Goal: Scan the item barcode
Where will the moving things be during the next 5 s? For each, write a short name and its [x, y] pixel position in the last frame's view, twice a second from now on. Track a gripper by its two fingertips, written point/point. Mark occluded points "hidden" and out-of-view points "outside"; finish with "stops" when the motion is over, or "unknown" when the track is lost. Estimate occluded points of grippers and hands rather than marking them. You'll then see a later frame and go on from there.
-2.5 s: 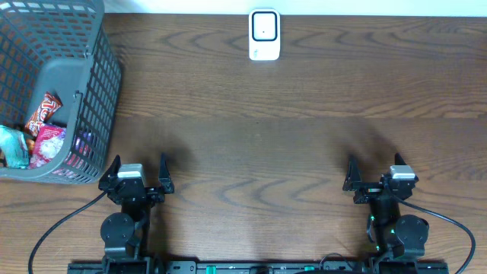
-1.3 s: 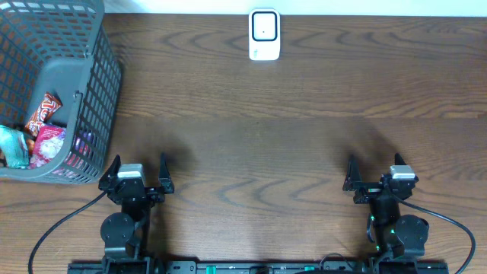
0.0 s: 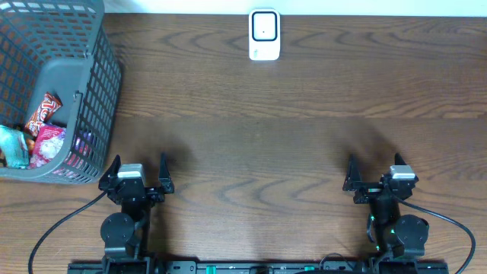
purple and red packet: [60, 148] [60, 148] [60, 148] [60, 148] [60, 148] [60, 148] [60, 148] [60, 148] [56, 139] [45, 116] [17, 54]
teal packet: [13, 146] [13, 146] [13, 146] hidden hidden hidden hidden [13, 146] [13, 146] hidden [42, 146]
small orange packet: [28, 148] [28, 148] [28, 148] hidden hidden hidden hidden hidden hidden hidden [44, 164]
robot's left gripper: [120, 155]/[162, 154] [167, 151]/[189, 159] [129, 127]/[161, 142] outside outside/[6, 45] [13, 110]/[40, 86] [36, 124]/[62, 103] [48, 140]/[74, 121] [62, 148]/[71, 142] [49, 126]/[51, 125] outside

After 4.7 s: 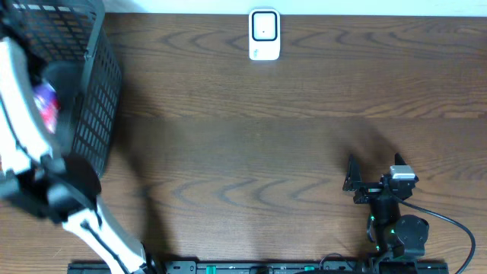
purple and red packet: [41, 107] [71, 54] [208, 55] [246, 87] [276, 113] stops
robot's left gripper: [9, 83]/[10, 81] [20, 10]/[21, 8] [212, 48]/[215, 49] [268, 97]/[269, 98] [257, 94]/[277, 99] [162, 10]/[196, 9] outside/[37, 45] [17, 125]/[55, 108] [31, 139]/[63, 122] [46, 150]/[68, 130] [58, 149]/[60, 147]

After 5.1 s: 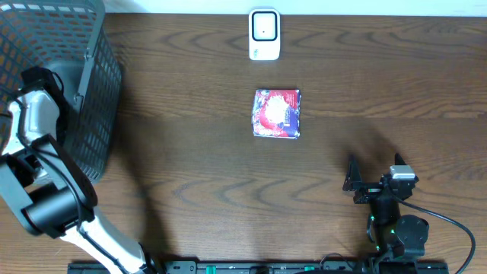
teal packet: hidden hidden hidden [201, 46] hidden [237, 124] stops
robot's left gripper: [56, 148]/[58, 146] [9, 91]/[11, 87] [113, 49]/[116, 48] [246, 85]/[249, 87] [235, 110]/[237, 112] [233, 114]/[244, 123] [202, 51]/[227, 65] [17, 61]/[53, 46] [12, 130]/[45, 108] [43, 160]/[65, 136] [40, 172]/[55, 150]

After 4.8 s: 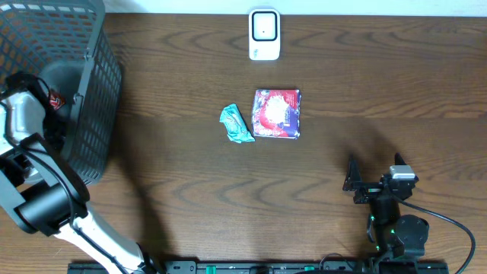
small orange packet: hidden hidden hidden hidden hidden [298, 69] [320, 101] [330, 116] stops
robot's left gripper: [44, 169]/[62, 144] [48, 169]/[49, 167] [13, 136]/[14, 133] [34, 15]/[37, 12] [232, 33]/[235, 34] [299, 71]/[302, 72] [312, 101]/[321, 104] [300, 81]/[314, 85] outside [5, 64]/[46, 59] [2, 96]/[39, 99]

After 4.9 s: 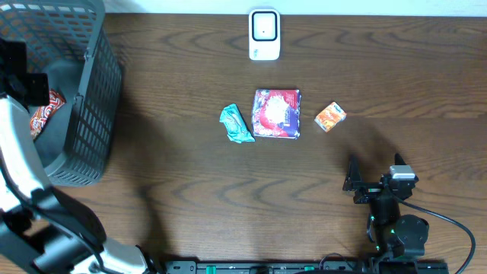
red candy bar: [38, 121] [38, 121] [41, 122] [44, 123] hidden hidden [199, 116] stops
robot's left gripper: [0, 88]/[39, 91] [16, 115]/[46, 121] [34, 119]/[57, 124] [48, 118]/[49, 118] outside [159, 66]/[160, 65] [196, 102]/[198, 102] [184, 106]/[215, 100] [118, 104]/[164, 91] [108, 114]/[156, 100] [108, 114]/[156, 100]
robot's right gripper: [351, 155]/[393, 154] [351, 155]/[393, 154] [351, 155]/[393, 154] [351, 155]/[393, 154] [351, 155]/[393, 154] [351, 155]/[393, 154] [351, 155]/[393, 154] [351, 155]/[393, 154] [351, 155]/[393, 154] [352, 155]/[393, 154] [311, 201]/[330, 165]

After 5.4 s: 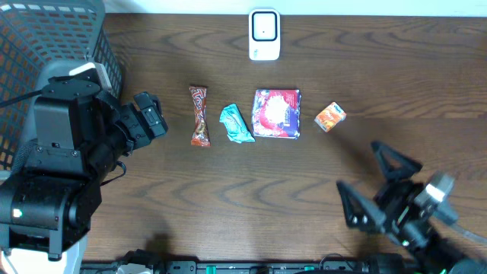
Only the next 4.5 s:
small orange packet: [330, 116] [330, 116] [330, 116] [330, 117] [329, 119] [326, 120] [322, 113] [332, 122] [343, 132] [343, 132]
robot's right gripper: [339, 179]/[369, 143] [322, 110]/[352, 106] [324, 102]/[344, 108] [322, 105]/[339, 108] [321, 110]/[331, 112] [324, 117]/[324, 117] [316, 100]/[316, 100] [338, 121]/[341, 124] [360, 115]/[378, 127] [339, 128]/[354, 135]

